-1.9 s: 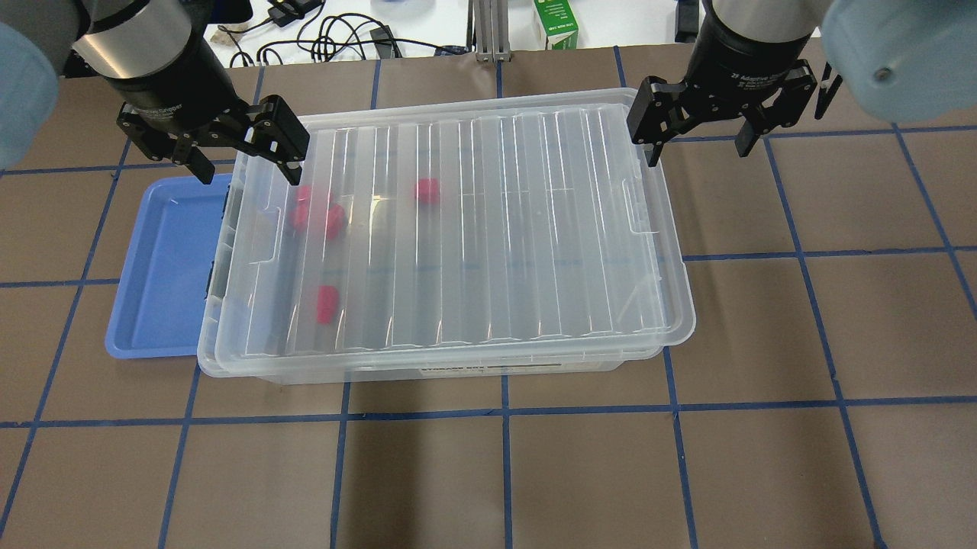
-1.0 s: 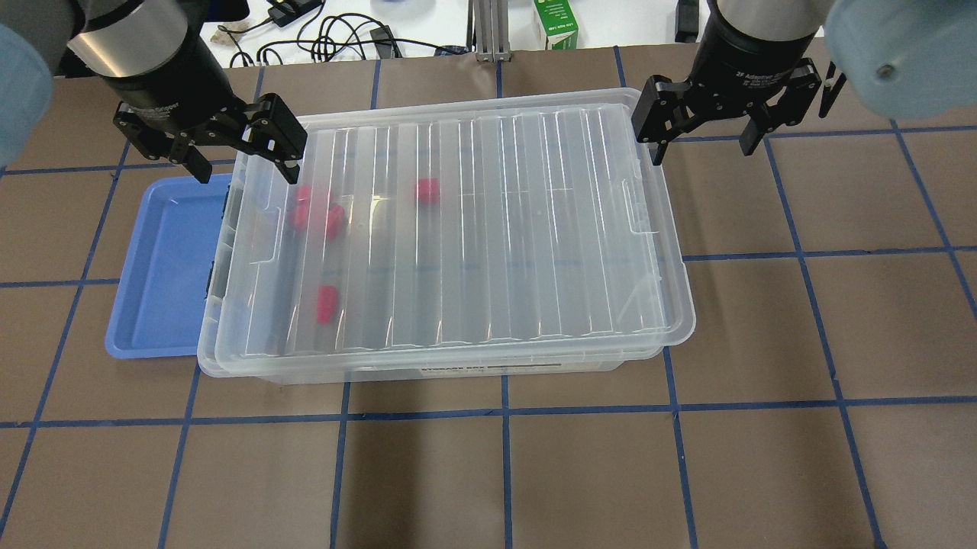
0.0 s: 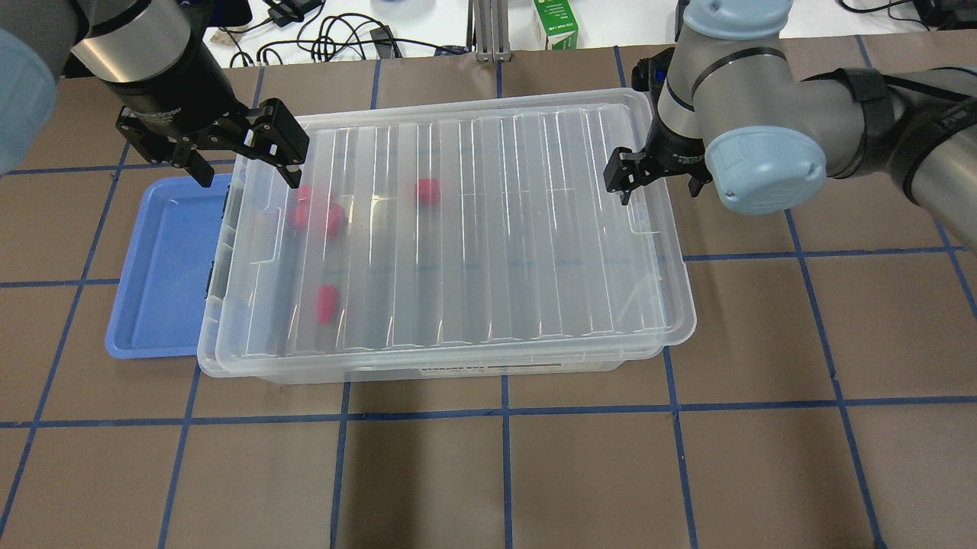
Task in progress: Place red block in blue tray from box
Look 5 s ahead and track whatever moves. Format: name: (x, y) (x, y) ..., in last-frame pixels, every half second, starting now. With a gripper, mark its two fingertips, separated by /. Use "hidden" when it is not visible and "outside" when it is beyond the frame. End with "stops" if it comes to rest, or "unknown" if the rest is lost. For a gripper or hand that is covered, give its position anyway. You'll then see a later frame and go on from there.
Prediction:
clear plastic box lid: (452, 229) (458, 229) (498, 227) (540, 227) (583, 226) (598, 226) stops
robot's left gripper: (214, 180)/(295, 181) (213, 180)/(293, 181) (213, 180)/(293, 181) (213, 180)/(294, 181) (214, 180)/(294, 180) (216, 181)/(295, 181) (217, 180)/(296, 180) (233, 201)/(307, 201) (256, 215)/(323, 215) (267, 245)/(329, 246) (277, 272)/(337, 265)
robot's right gripper: (627, 198)/(690, 190) (653, 197)/(717, 189) (692, 195)/(757, 189) (762, 200)/(831, 193) (795, 201)/(866, 195) (800, 190)/(872, 184) (796, 145)/(877, 135) (702, 118)/(785, 121) (695, 144)/(779, 151) (707, 133)/(794, 134) (692, 115)/(778, 115)

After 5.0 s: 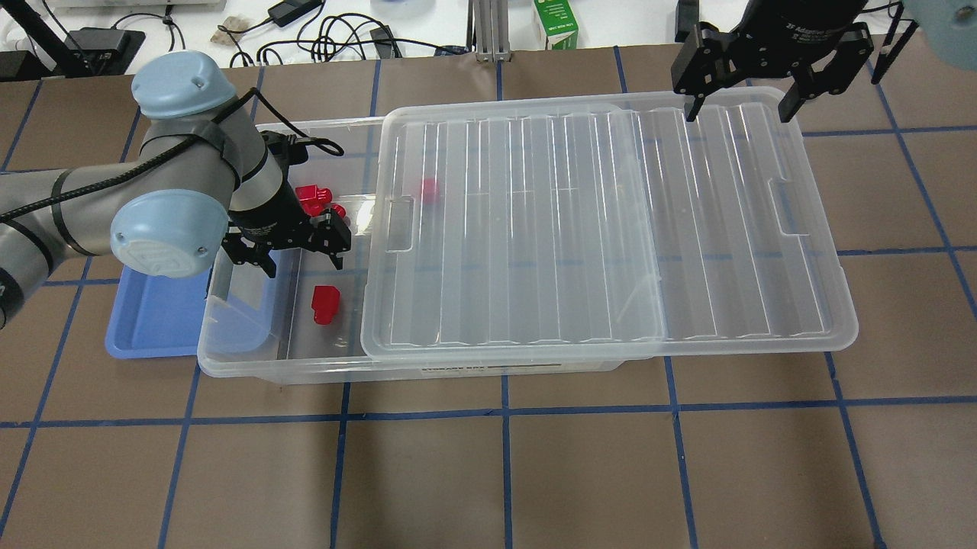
red block: (325, 303) (325, 303) (325, 303) (325, 303) (325, 303) (325, 299) (314, 268) (275, 226) (204, 219) (182, 242) (182, 261)
robot's left gripper: (277, 272)/(337, 265) (291, 285)/(349, 279) (287, 295)/(343, 289) (294, 307)/(349, 299) (302, 309)/(354, 302) (317, 307)/(345, 304) (311, 275)/(331, 273) (271, 226)/(294, 223) (179, 220)/(202, 217) (168, 246)/(187, 246) (179, 263)/(196, 264)

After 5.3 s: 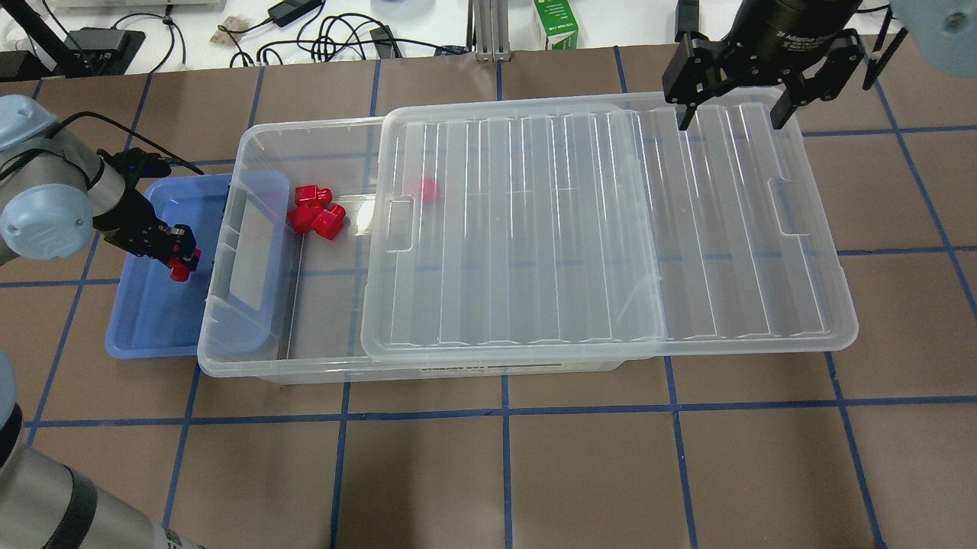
clear plastic box lid: (598, 226) (598, 226) (598, 226) (598, 226) (592, 226) (565, 226) (529, 227) (477, 229) (454, 231) (443, 232) (443, 232)
robot's left gripper: (172, 263)/(196, 263) (155, 217)/(209, 220) (212, 168)/(282, 175) (242, 180)/(319, 189) (218, 173)/(297, 178) (206, 175)/(285, 175) stops
robot's right gripper: (690, 118)/(776, 117) (814, 116)/(903, 116) (881, 165)/(961, 165) (859, 213)/(931, 214) (839, 221)/(909, 223) (790, 222)/(858, 221) (747, 214)/(814, 213) (696, 209)/(763, 207) (669, 205)/(735, 203) (666, 156)/(739, 153) (654, 129)/(738, 123)

